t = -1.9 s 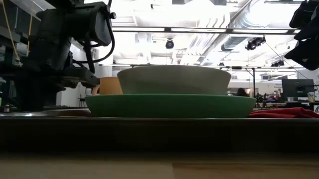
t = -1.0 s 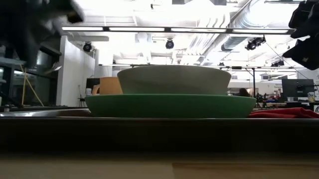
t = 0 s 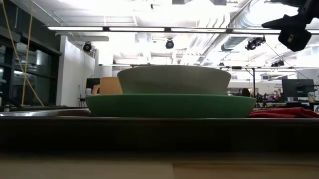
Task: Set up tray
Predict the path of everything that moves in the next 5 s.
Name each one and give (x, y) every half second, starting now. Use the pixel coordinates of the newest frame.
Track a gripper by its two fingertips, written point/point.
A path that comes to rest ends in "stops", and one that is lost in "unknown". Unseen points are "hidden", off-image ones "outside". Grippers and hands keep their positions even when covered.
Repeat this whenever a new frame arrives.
teal plastic fork: hidden hidden hidden (187, 7) (189, 11) (193, 14) (202, 21) (204, 20) (208, 17) (212, 15) (213, 15)
robot's left gripper: outside outside outside (188, 9)/(188, 9) (189, 10)/(189, 10) (191, 7)/(191, 7) (191, 7)/(191, 7) (191, 8)/(192, 6) (195, 2)/outside (197, 1)/outside outside
robot's right gripper: (272, 1)/(265, 22) outside/(248, 5) outside/(222, 0) outside/(195, 9) (183, 10)/(189, 23) (182, 17)/(188, 29) (185, 24)/(185, 25) (185, 23)/(185, 23) (188, 18)/(188, 18) (191, 20)/(191, 20) (192, 22)/(192, 22)

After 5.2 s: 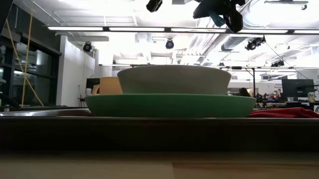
teal plastic fork: (213, 15) (207, 46) (223, 43) (243, 39) (261, 35) (264, 36) (265, 42) (272, 54) (280, 67) (281, 79) (280, 89)
robot's left gripper: outside outside outside (182, 8)/(185, 6) (141, 29)/(143, 28) (111, 31)/(112, 30) (100, 28)/(101, 28) (84, 33)/(85, 32) (80, 44)/(81, 43) (74, 54)/(75, 53) (74, 54)/(75, 54)
robot's right gripper: (192, 22)/(192, 22) (197, 38)/(197, 38) (205, 37)/(205, 37) (225, 26)/(225, 26) (235, 24)/(235, 24) (235, 26)/(235, 26) (236, 26)/(236, 26) (236, 43)/(236, 43) (239, 56)/(239, 56) (242, 67)/(242, 67) (244, 80)/(244, 80)

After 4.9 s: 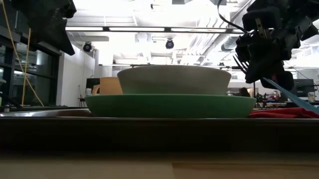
teal plastic fork: (281, 88) (278, 89) (276, 89) (276, 94) (276, 99) (279, 102) (282, 106) (284, 108) hidden hidden hidden
robot's right gripper: (244, 78)/(244, 78) (243, 81)/(243, 81) (239, 76)/(239, 76) (242, 85)/(243, 85) (245, 97)/(245, 97) (242, 97)/(242, 97) (250, 106)/(250, 106) (258, 111)/(258, 111) (259, 112)/(263, 116) (259, 108)/(265, 115) (271, 110)/(278, 117)

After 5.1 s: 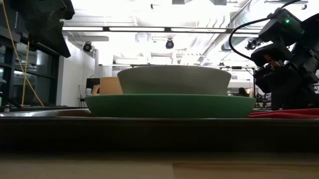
robot's right gripper: (272, 110)/(279, 117) (274, 109)/(282, 116) (273, 107)/(280, 114) (286, 106)/(294, 114) (288, 105)/(296, 114) (291, 110)/(300, 117) (298, 110)/(307, 118) (296, 109)/(305, 117) (299, 114)/(309, 122) (294, 119)/(305, 128) (297, 119)/(308, 128)

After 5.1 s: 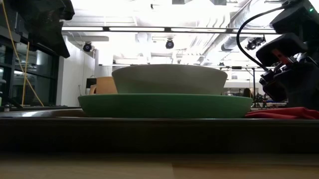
robot's left gripper: (69, 57)/(70, 56) (69, 57)/(70, 57) (67, 58)/(67, 58) (60, 52)/(61, 51) (56, 49)/(57, 48) (54, 55)/(55, 54) (54, 55)/(54, 53) (50, 55)/(50, 53) stops
robot's right gripper: (298, 118)/(309, 128) (289, 106)/(299, 116) (290, 97)/(299, 107) (287, 75)/(295, 84) (270, 55)/(274, 64) (261, 28)/(261, 37) (255, 23)/(254, 31) (254, 13)/(253, 20) (255, 29)/(256, 34) (276, 41)/(279, 45) (314, 51)/outside

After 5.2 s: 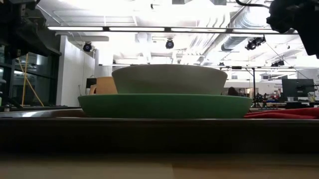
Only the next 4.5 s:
robot's right gripper: (314, 56)/outside (318, 67)/outside outside outside outside outside outside outside outside (313, 101)/(313, 101)

